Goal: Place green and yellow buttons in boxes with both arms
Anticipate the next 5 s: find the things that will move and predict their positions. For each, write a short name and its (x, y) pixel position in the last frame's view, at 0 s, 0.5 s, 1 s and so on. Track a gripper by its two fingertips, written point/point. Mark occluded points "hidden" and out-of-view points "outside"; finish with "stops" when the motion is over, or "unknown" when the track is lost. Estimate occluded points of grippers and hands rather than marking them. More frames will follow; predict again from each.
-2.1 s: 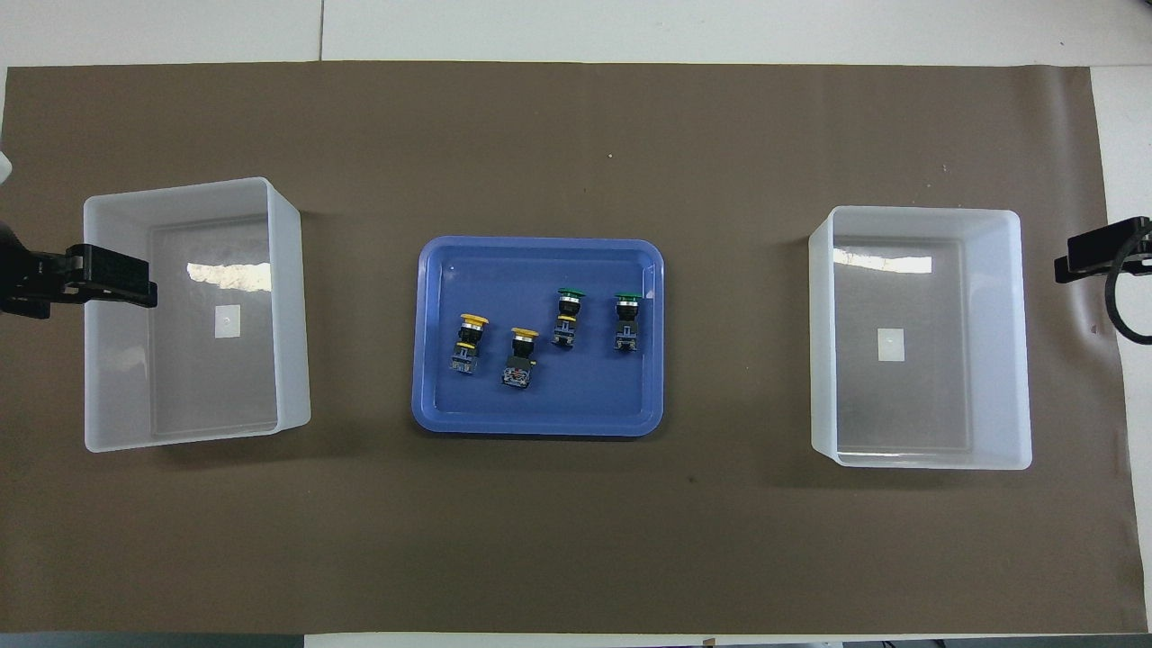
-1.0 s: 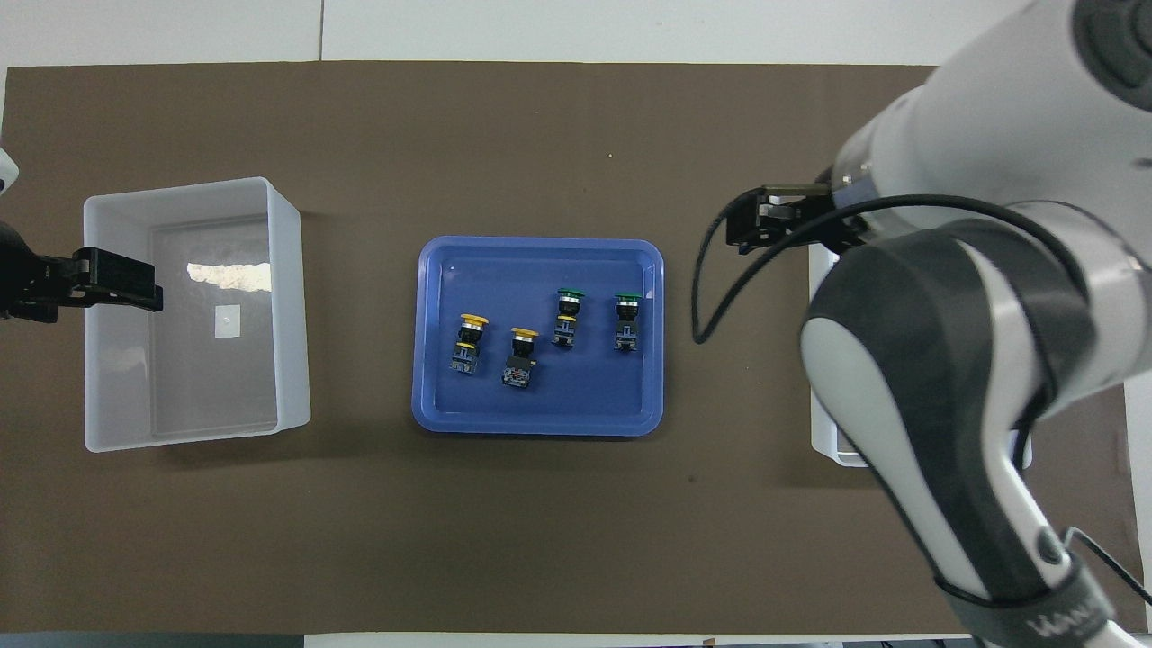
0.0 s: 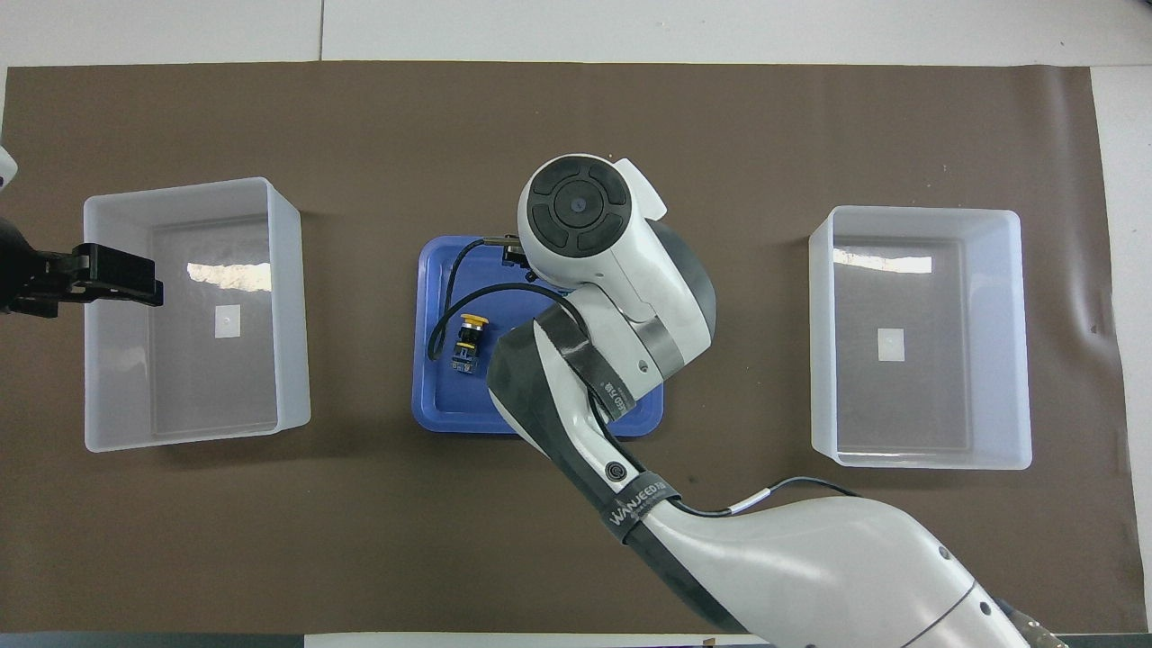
green push button: hidden hidden hidden hidden hidden hidden hidden (960, 295) (934, 321) (925, 337) (925, 337)
robot's left gripper: (149, 291)/(49, 303) (148, 290)/(48, 303) (147, 282)/(47, 295) (148, 278)/(49, 291) (151, 279)/(52, 291) (152, 278)/(53, 290) (280, 267)/(192, 278) (450, 281)/(384, 284) (465, 302)/(409, 303) (475, 313)/(424, 313) (479, 318)/(429, 317)
robot's right gripper: (604, 279)/(538, 273) (595, 302)/(541, 299) (590, 312)/(553, 310) (588, 317)/(551, 315) (583, 320)/(558, 318) (593, 291)/(568, 289) (837, 256)/(808, 257) (969, 293)/(944, 295) (946, 324)/(921, 325) (982, 303)/(911, 310) (860, 247)/(778, 254)

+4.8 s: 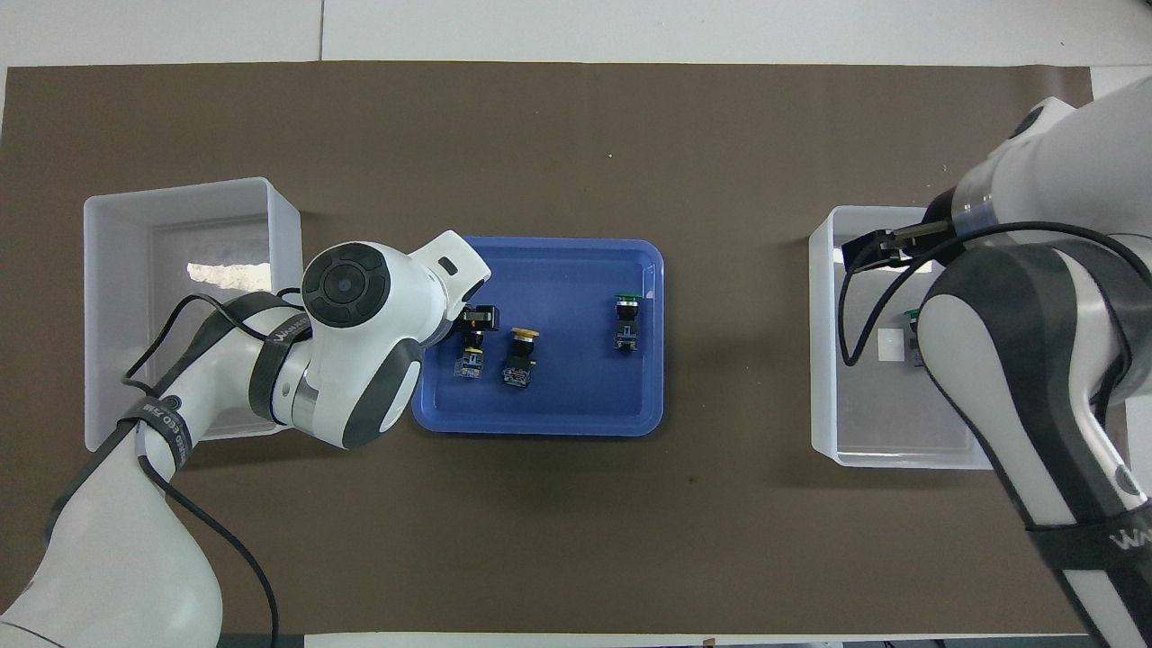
green push button: (626, 322) (626, 322) (626, 322) (626, 322) (626, 322) (626, 322) hidden hidden hidden hidden (758, 245)
yellow push button: (472, 347) (463, 349) (463, 349) (463, 349) (463, 349) (315, 290) (169, 286) (211, 320) (225, 328) stops
robot's left gripper: (479, 318)/(429, 317) (479, 318)/(429, 317) (488, 336)/(440, 334) (477, 348)/(443, 347) (470, 348)/(448, 347) (358, 290)/(332, 294) (165, 291)/(142, 293) (199, 314)/(142, 312) (176, 286)/(102, 280) (183, 286)/(109, 279) (241, 275)/(166, 273)
robot's right gripper: (934, 250)/(853, 262) (755, 260)/(676, 262) (674, 278)/(603, 278) (684, 274)/(613, 272) (688, 273)/(617, 271) (674, 285)/(613, 283) (633, 320)/(590, 318) (644, 328)/(601, 326) (646, 335)/(605, 334) (635, 332)/(613, 331) (740, 274)/(712, 273)

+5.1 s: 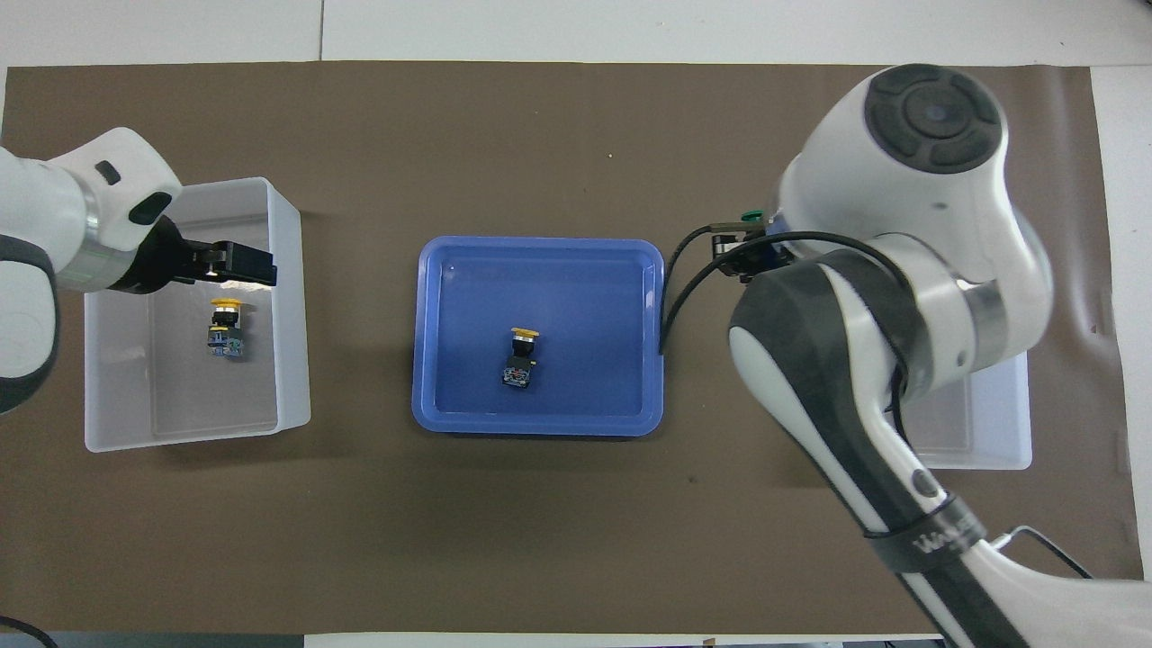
green push button: (758, 245) (895, 265) (888, 318) (867, 362) (862, 371) stops
yellow push button: (520, 358) (520, 358) (520, 358) hidden hidden hidden (185, 289) (162, 328) (190, 347) stops
robot's left gripper: (263, 273)/(187, 272) (505, 304)/(433, 300) (545, 356)/(482, 346) (545, 359)/(486, 349) (530, 353)/(502, 349) (462, 296)/(430, 296) (162, 285)/(126, 283) (191, 333)/(162, 330) (194, 330)/(133, 323) (141, 277)/(57, 269) (89, 341)/outside
robot's right gripper: (767, 272)/(739, 272) (928, 298)/(902, 301) (911, 347)/(873, 352) (994, 289)/(914, 300) (1042, 298)/(955, 310) (1016, 298)/(929, 315) (1098, 314)/(1005, 323) (1131, 319)/(1040, 319) outside/(1067, 294) outside/(1073, 280) outside/(1080, 278)

